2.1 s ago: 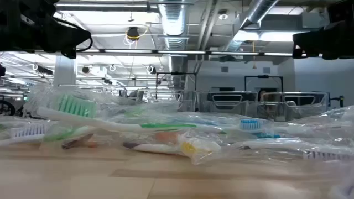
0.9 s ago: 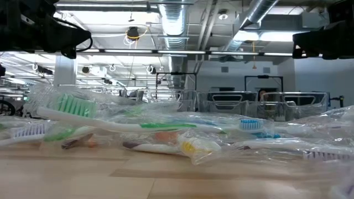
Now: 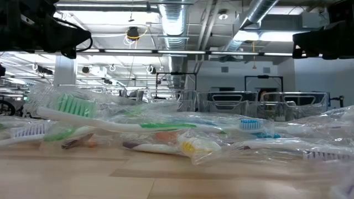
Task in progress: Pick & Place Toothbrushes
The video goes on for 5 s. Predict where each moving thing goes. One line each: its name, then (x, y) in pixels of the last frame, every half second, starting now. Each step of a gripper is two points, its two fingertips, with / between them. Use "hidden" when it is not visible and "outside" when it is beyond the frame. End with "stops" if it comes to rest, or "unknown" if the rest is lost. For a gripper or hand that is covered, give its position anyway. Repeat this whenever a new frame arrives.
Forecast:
robot's left gripper: (90, 36)/(90, 36) (90, 36)/(90, 36) (90, 36)/(90, 36) (90, 36)/(90, 36) (90, 29)/(90, 29) (92, 34)/(92, 34) (103, 32)/(96, 24) (105, 27)/(98, 19) (104, 23)/(97, 15) (104, 22)/(98, 14) (108, 31)/(102, 24)
robot's right gripper: (292, 40)/(292, 40) (292, 40)/(292, 40) (292, 40)/(292, 40) (292, 40)/(292, 40) (292, 40)/(292, 40) (292, 34)/(292, 34) (292, 20)/(292, 20) (297, 14)/(297, 14) (299, 19)/(288, 25) (265, 29)/(258, 37) (238, 77)/(236, 80)

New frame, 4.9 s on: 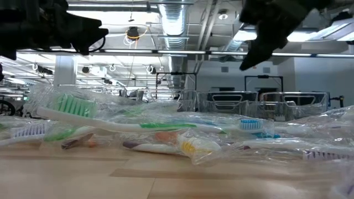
wrapped white toothbrush: hidden hidden hidden hidden hidden hidden hidden (215, 61) (220, 47) (229, 50) (230, 71)
robot's right gripper: (242, 67)/(239, 71) (231, 111)/(231, 112) (226, 106)/(225, 109) (225, 119)/(224, 121) (224, 129)/(224, 130) (230, 131)/(230, 131) (245, 114)/(244, 114) (260, 67)/(260, 67) (247, 44)/(248, 45) (249, 46)/(251, 47) (246, 67)/(248, 67)

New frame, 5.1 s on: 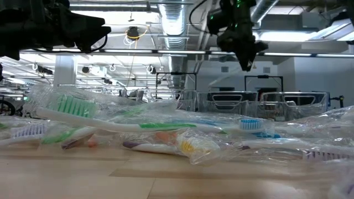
wrapped white toothbrush: (230, 76) (234, 88) (237, 100) (240, 108) stops
robot's left gripper: (111, 29)/(105, 23) (111, 30)/(105, 23) (111, 30)/(105, 23) (111, 30)/(105, 22) (111, 29)/(105, 22) (110, 26)/(104, 18) (110, 25)/(104, 18) (110, 26)/(104, 18) (108, 22)/(100, 14) (106, 20)/(97, 12) (128, 14)/(121, 9)
robot's right gripper: (246, 72)/(247, 72) (245, 86)/(247, 87) (242, 86)/(248, 87) (248, 40)/(253, 46) outside outside outside outside outside/(284, 7) (295, 28)/(280, 43) (279, 48)/(270, 60)

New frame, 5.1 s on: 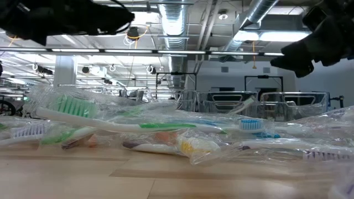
robot's left gripper: (135, 16)/(128, 14) outside outside (101, 27)/(71, 9) (102, 72)/(75, 66) (89, 95)/(64, 93) (90, 101)/(68, 102) (89, 101)/(69, 99) (88, 101)/(71, 99) (88, 101)/(71, 99) (83, 107)/(66, 107)
robot's right gripper: (281, 53)/(271, 64) (287, 63)/(276, 74) (286, 59)/(274, 71) (289, 58)/(279, 75) (270, 70)/(265, 84) (268, 73)/(263, 88) stops

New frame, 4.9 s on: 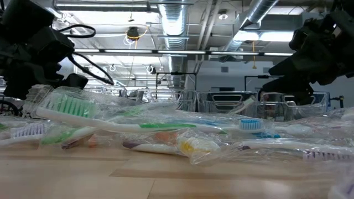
wrapped blue and white toothbrush: hidden hidden hidden hidden hidden hidden (113, 112) (134, 82) (140, 61) (121, 48) (112, 74)
wrapped green and white toothbrush: (111, 123) (110, 123) (109, 124) (109, 124) (109, 125) (110, 127) (112, 130) stops
robot's left gripper: (83, 108)/(66, 107) (82, 111)/(65, 111) (80, 122)/(63, 124) (79, 122)/(67, 122) (76, 122)/(72, 122) (86, 112)/(82, 112) (90, 107)/(90, 107) (112, 78)/(112, 78) (124, 47)/(124, 47) (105, 45)/(105, 45) (101, 70)/(101, 70)
robot's right gripper: (268, 74)/(263, 88) (268, 74)/(263, 88) (268, 74)/(263, 88) (268, 74)/(263, 88) (268, 74)/(263, 88) (268, 74)/(263, 88) (268, 74)/(263, 88) (269, 74)/(263, 88) (274, 72)/(267, 87) (279, 70)/(271, 86) (279, 74)/(272, 90)

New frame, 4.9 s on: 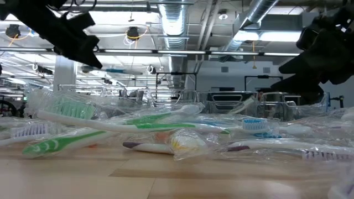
wrapped blue and white toothbrush: (112, 71) (111, 85) (110, 92) (109, 95) (109, 95) (109, 96) (109, 97) hidden hidden hidden hidden
robot's left gripper: (101, 67)/(101, 67) (100, 81)/(100, 81) (100, 87)/(100, 87) (98, 90)/(98, 90) (98, 90)/(98, 90) (98, 92)/(98, 92) (97, 92)/(97, 92) (96, 92)/(98, 93) (96, 91)/(100, 92) (105, 73)/(108, 73) (113, 62)/(115, 61)
robot's right gripper: (279, 72)/(272, 88) (279, 73)/(272, 89) (279, 73)/(272, 89) (279, 73)/(272, 89) (279, 73)/(272, 89) (279, 73)/(272, 89) (279, 73)/(272, 89) (280, 73)/(273, 89) (280, 65)/(272, 82) (307, 25)/(282, 45) (315, 66)/(307, 80)

